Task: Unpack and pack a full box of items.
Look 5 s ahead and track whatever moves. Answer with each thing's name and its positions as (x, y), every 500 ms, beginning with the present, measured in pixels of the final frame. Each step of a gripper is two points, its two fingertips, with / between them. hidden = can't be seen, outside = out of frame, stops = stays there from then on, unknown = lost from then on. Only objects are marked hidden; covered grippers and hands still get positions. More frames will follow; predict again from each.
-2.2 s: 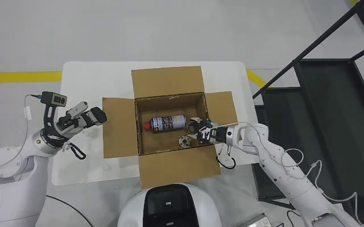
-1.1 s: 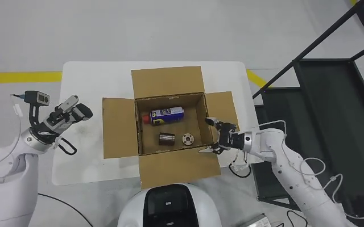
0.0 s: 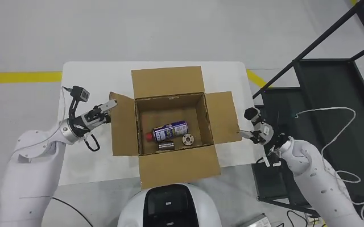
robot's left gripper: (122, 111)/(115, 102) (148, 113)/(149, 105) (153, 115)/(158, 108) (151, 114)/(157, 108) (148, 115)/(155, 110) (148, 115)/(156, 110) (129, 93)/(126, 88) (109, 71)/(110, 59) (110, 71)/(111, 60) (108, 71)/(116, 59) (121, 78)/(129, 63)
robot's right gripper: (237, 135)/(245, 109) (240, 128)/(243, 118) (234, 130)/(224, 117) (210, 153)/(200, 135) (198, 151)/(193, 132) (198, 149)/(193, 128) (219, 161)/(215, 143) (207, 184)/(202, 162) (209, 175)/(195, 151) (206, 159)/(196, 138) (204, 158)/(194, 137)

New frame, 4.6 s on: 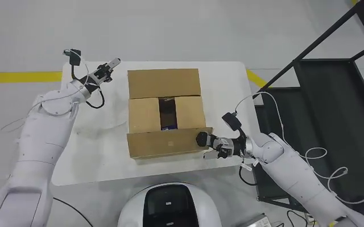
robot's left gripper: (110, 72)/(119, 60) (124, 77)/(131, 63) (132, 76)/(134, 62) (137, 81)/(133, 74) (137, 109)/(137, 106) (137, 120)/(141, 117) (139, 120)/(144, 118) (141, 120)/(144, 118) (141, 120)/(144, 118) (141, 120)/(144, 118) (132, 118)/(134, 111)
robot's right gripper: (206, 158)/(195, 138) (204, 158)/(194, 137) (203, 157)/(194, 137) (204, 153)/(197, 134) (203, 149)/(199, 130) (201, 145)/(201, 124) (200, 141)/(197, 122) (206, 135)/(196, 121) (201, 126)/(196, 121) (199, 116)/(197, 119) (195, 112)/(196, 119)

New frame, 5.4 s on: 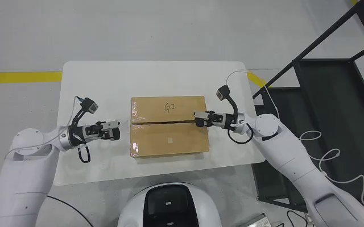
cardboard box: (169, 127) (169, 127) (169, 127) (175, 124) (179, 122) stops
clear tape strip: (107, 129) (107, 129) (107, 129) (121, 118) (131, 108) (133, 104) (133, 104) (133, 104) (133, 104) (133, 103) (135, 100)
robot's left gripper: (123, 131)/(118, 123) (124, 135)/(116, 128) (128, 144)/(130, 138) (138, 135)/(138, 127) (145, 125)/(146, 117) (131, 131)/(128, 122) (133, 125)/(130, 116) (131, 125)/(128, 117) (135, 127)/(131, 115) (137, 121)/(130, 108) (144, 114)/(136, 98)
robot's right gripper: (195, 113)/(195, 119) (198, 113)/(193, 119) (217, 116)/(195, 120) (222, 115)/(199, 120) (224, 113)/(202, 119) (219, 114)/(199, 120) (209, 104)/(201, 115) (206, 107)/(200, 118) (210, 108)/(202, 119) (211, 109)/(202, 119) (214, 108)/(204, 118)

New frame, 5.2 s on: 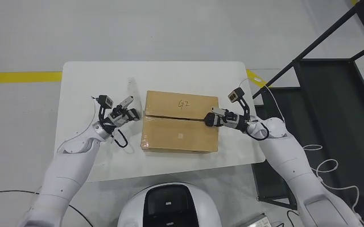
clear tape strip: (135, 99) (130, 98) (137, 100) (151, 113) (160, 121) (162, 122) (164, 123) (164, 123) (164, 123) (165, 122) (168, 122)
robot's left gripper: (141, 111)/(131, 97) (139, 108)/(125, 100) (149, 110)/(138, 104) (161, 121)/(156, 114) (157, 113)/(145, 107) (148, 100)/(122, 92) (143, 99)/(123, 90) (106, 98)/(81, 91) stops
robot's right gripper: (214, 108)/(204, 118) (212, 108)/(203, 118) (212, 108)/(203, 118) (212, 108)/(204, 118) (210, 108)/(202, 118) (213, 111)/(203, 116) (212, 120)/(201, 120) (184, 130)/(191, 121) (170, 135)/(188, 121) (168, 127)/(185, 117) (178, 122)/(178, 122)

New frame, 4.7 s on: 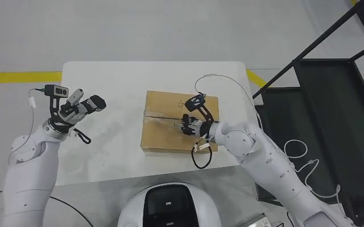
clear tape strip: (166, 122) (169, 121) (173, 121) (176, 121) (179, 121) stops
robot's left gripper: (105, 98)/(79, 91) (105, 98)/(79, 91) (105, 98)/(79, 91) (105, 98)/(79, 91) (105, 98)/(79, 91) (105, 98)/(79, 91) (105, 98)/(79, 91) (105, 98)/(79, 91) (105, 98)/(79, 91) (91, 96)/(62, 90) (91, 95)/(62, 89)
robot's right gripper: (172, 126)/(181, 120) (182, 120)/(182, 120) (189, 121)/(189, 121) (196, 118)/(197, 118) (197, 115)/(197, 115) (198, 108)/(198, 108) (195, 126)/(195, 126) (201, 117)/(201, 117) (187, 123)/(187, 123) (167, 118)/(168, 118) (165, 118)/(170, 120)

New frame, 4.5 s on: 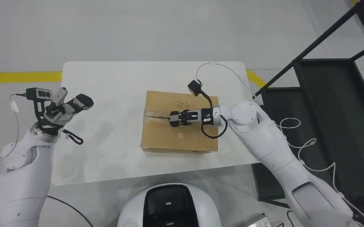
robot's left gripper: (91, 96)/(62, 90) (91, 95)/(62, 89) (82, 92)/(50, 85) stops
robot's right gripper: (167, 118)/(168, 118) (165, 118)/(170, 120) (143, 109)/(158, 115) (134, 107)/(148, 114) (144, 108)/(158, 115) (161, 112)/(174, 120) (191, 111)/(199, 123) (218, 107)/(219, 122) (235, 94)/(230, 105) stops

